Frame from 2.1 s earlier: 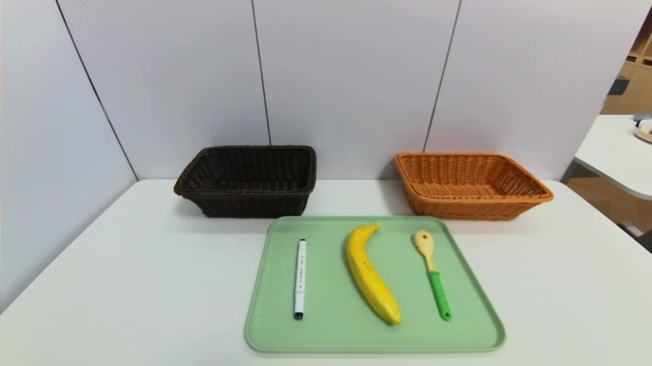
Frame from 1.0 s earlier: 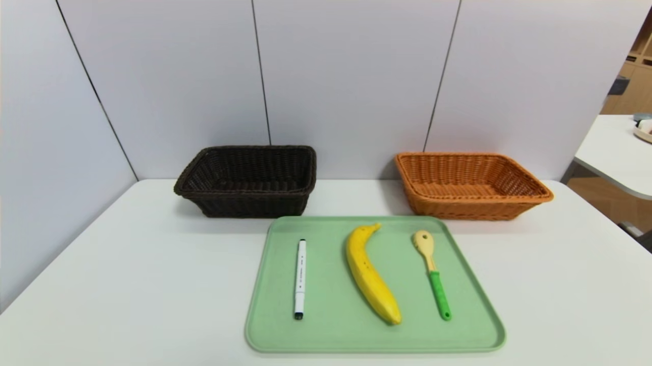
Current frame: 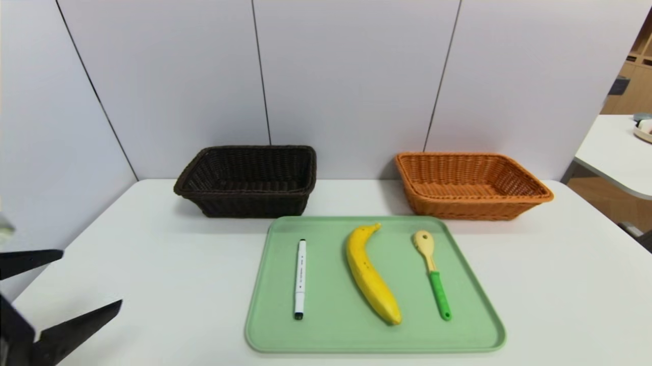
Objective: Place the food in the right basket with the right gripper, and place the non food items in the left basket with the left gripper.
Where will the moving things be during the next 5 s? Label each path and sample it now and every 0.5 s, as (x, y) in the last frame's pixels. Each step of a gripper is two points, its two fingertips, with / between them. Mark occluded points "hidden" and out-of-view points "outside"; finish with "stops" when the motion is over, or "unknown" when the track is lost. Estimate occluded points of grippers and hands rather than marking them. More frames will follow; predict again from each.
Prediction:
white marker pen: (301, 279) (301, 279) (301, 279) (301, 279) (301, 279) (301, 279) (301, 279) (301, 279) (301, 279) (296, 277) (292, 258)
robot's left gripper: (65, 255)/(122, 299) (213, 251)/(251, 298) (263, 254)/(311, 287) (276, 253)/(328, 269) (281, 256)/(333, 262) (277, 261)/(327, 268) (276, 264)/(327, 271) (275, 267)/(325, 275) (286, 269)/(314, 273) (298, 270)/(302, 271) (292, 250)/(296, 251)

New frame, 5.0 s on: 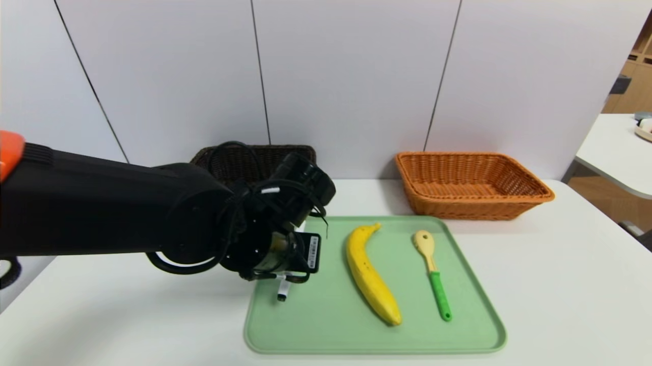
white marker pen: (292, 258) (276, 223) (260, 188) (244, 156) (240, 163) (238, 169) (245, 177) (252, 185) stops
robot's left gripper: (292, 250)/(296, 251) (270, 184)/(274, 184) (268, 151)/(271, 150) (244, 154)/(247, 152) (236, 162)/(238, 160) (234, 166)/(238, 163) (222, 169)/(243, 152) (221, 156)/(259, 143) (230, 178)/(281, 178) (140, 230)/(203, 249) (26, 273)/(97, 297)

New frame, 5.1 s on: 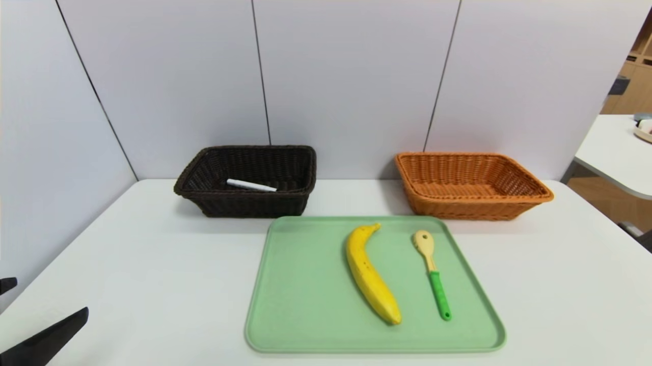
robot's left gripper: (14, 281)/(85, 306) outside/(59, 364) outside outside stops
robot's right gripper: outside outside outside outside outside outside outside outside outside (604, 294)/outside (476, 265)/(519, 234)

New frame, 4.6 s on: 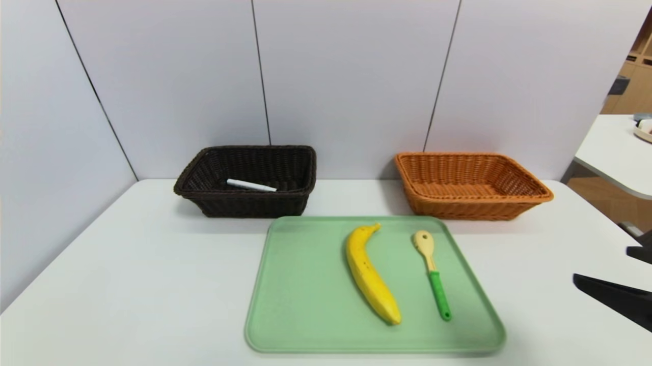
yellow banana: (370, 274) (370, 274) (370, 274) (370, 274) (370, 274) (370, 274) (370, 274) (372, 265) (386, 240) (431, 196) (467, 175)
robot's right gripper: (577, 281)/(628, 254) (454, 262)/(497, 233) (371, 272)/(415, 246) (343, 262)/(392, 249) (333, 268)/(382, 258) (332, 273)/(381, 262) (344, 270)/(372, 264) (354, 266)/(366, 264) (362, 235)/(375, 234) (416, 184)/(428, 182) (451, 171)/(459, 165)

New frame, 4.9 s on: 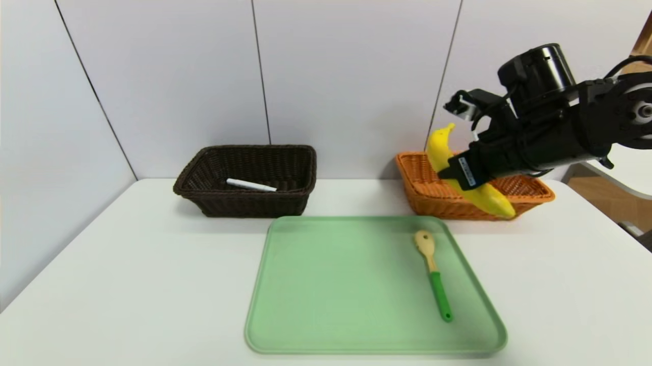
yellow banana: (466, 176) (471, 173) (476, 169) (480, 171) (476, 191) (468, 192) (468, 192) (468, 192) hidden hidden hidden
robot's right gripper: (445, 174)/(454, 169) (465, 171)/(469, 162) (472, 176)/(474, 167) (470, 181)/(472, 170) (465, 188)/(470, 162) (472, 168)/(482, 133) (442, 182)/(467, 151) (426, 205)/(467, 197) (422, 231)/(477, 232) (412, 249)/(469, 254) (421, 279)/(478, 281)

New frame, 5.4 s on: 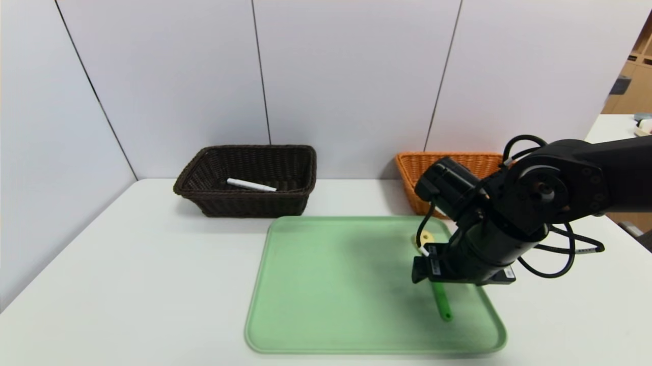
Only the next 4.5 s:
wooden spoon with green handle: (433, 273) (433, 273) (433, 273) (433, 273) (433, 273) (433, 273) (431, 273) (429, 270) (427, 255) (408, 210)
robot's right gripper: (418, 280)/(474, 278) (409, 276)/(463, 274) (409, 279)/(463, 276) (410, 281)/(462, 276) (407, 280)/(460, 274) (406, 283)/(459, 276) (421, 282)/(447, 278) (433, 281)/(437, 280) (429, 262)/(433, 262) (414, 214)/(418, 214)

